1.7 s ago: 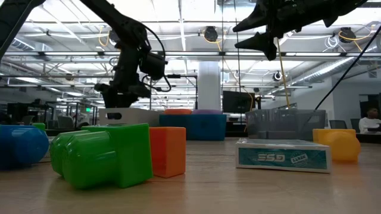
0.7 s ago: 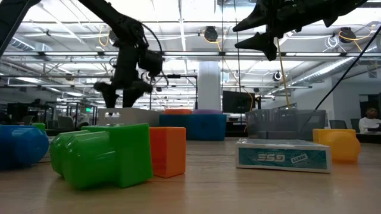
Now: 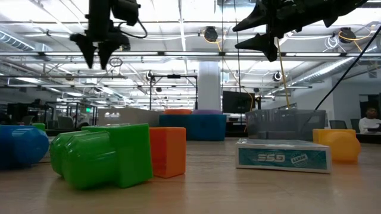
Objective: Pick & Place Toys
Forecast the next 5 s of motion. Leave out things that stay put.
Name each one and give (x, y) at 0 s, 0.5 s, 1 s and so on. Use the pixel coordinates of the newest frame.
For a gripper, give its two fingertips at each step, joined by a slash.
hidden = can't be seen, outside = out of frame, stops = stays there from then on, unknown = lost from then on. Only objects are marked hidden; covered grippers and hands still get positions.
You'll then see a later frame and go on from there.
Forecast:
green toy block: (34, 131) (34, 131) (34, 131) (34, 131) (34, 131) (34, 131) (34, 131) (42, 132) (51, 132) (59, 132) (60, 132)
robot's left gripper: (92, 69)/(104, 70) (54, 83)/(73, 87) (27, 102)/(50, 108) (26, 106)/(49, 112) (27, 111)/(49, 118) (20, 107)/(36, 115) (19, 110)/(27, 114) (14, 115)/(22, 119) (31, 123)/(39, 126) (47, 121)/(54, 123) (78, 104)/(80, 104)

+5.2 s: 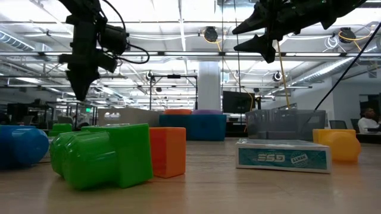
green toy block: (60, 132) (60, 132) (60, 132) (60, 132) (60, 132) (59, 132) (59, 131) (82, 117) (116, 81) (123, 83) (124, 96)
robot's left gripper: (78, 100)/(77, 99) (66, 106)/(59, 105) (69, 116)/(49, 114) (66, 128)/(43, 128) (67, 133)/(48, 134) (64, 133)/(53, 134) (65, 134)/(56, 134) (82, 124)/(76, 123) (119, 84)/(117, 83) (138, 88)/(139, 87) (130, 104)/(129, 103)
robot's right gripper: (232, 30)/(234, 45) (231, 35)/(234, 49) (231, 35)/(235, 49) (231, 35)/(235, 49) (231, 35)/(235, 49) (231, 35)/(235, 49) (231, 35)/(235, 49) (231, 35)/(235, 49) (231, 35)/(235, 49) (231, 39)/(235, 52) (231, 39)/(235, 52)

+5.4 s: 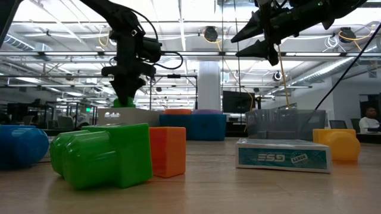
green toy block: (124, 106) (117, 116) stops
robot's left gripper: (127, 106)/(123, 105) (120, 114)/(114, 113) (121, 114)/(114, 113) (125, 111)/(116, 111) (147, 80)/(143, 80) (135, 56)/(137, 47) (169, 55)/(174, 40) outside outside outside outside

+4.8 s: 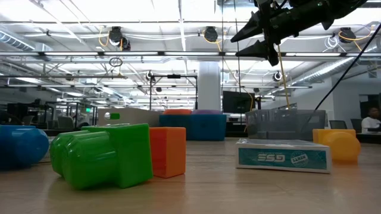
yellow toy block: (336, 146) (336, 146) (336, 146) (336, 146) (336, 146) (336, 146) (336, 146) (335, 146) (330, 146) (287, 103) (211, 1)
robot's right gripper: (231, 39)/(236, 52) (229, 33)/(233, 47) outside/(227, 14) outside outside (320, 42)/(279, 47) (334, 94)/(290, 97) (342, 117)/(298, 119) (334, 131)/(300, 131) (301, 106)/(277, 104) (216, 7)/(211, 7)

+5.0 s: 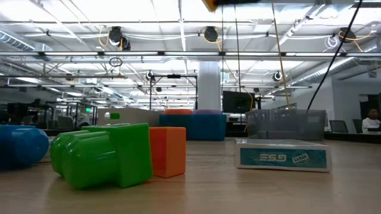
yellow toy block: (211, 1) (206, 0) hidden hidden hidden hidden (175, 0) (151, 44) hidden hidden hidden
robot's left gripper: outside outside outside outside outside outside outside (150, 38)/(153, 35) (142, 80)/(147, 78) (137, 105)/(143, 104) (138, 115)/(145, 114)
robot's right gripper: (216, 7)/(211, 7) outside outside outside outside outside outside outside outside/(217, 11) (216, 1)/(216, 19) (216, 10)/(217, 27)

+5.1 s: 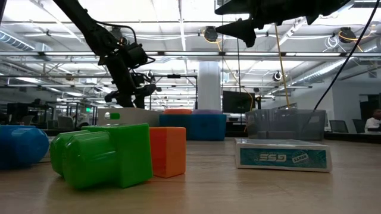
blue toy block: (18, 147) (18, 147) (18, 147) (18, 147) (18, 147) (18, 147) (18, 147) (18, 147) (18, 147) (22, 145) (38, 136)
robot's left gripper: (139, 114)/(145, 113) (143, 111)/(154, 107) (157, 90)/(164, 82) (162, 32)/(163, 15) outside (85, 20)/outside (3, 71)/outside outside outside outside (31, 130)/outside
robot's right gripper: (216, 10)/(217, 27) (216, 10)/(217, 27) (216, 7)/(216, 25) outside/(220, 17) outside/(223, 3) outside/(222, 14) (223, 6)/(221, 22) (224, 7)/(222, 24) (229, 16)/(226, 31) (232, 21)/(229, 35) (237, 29)/(233, 42)

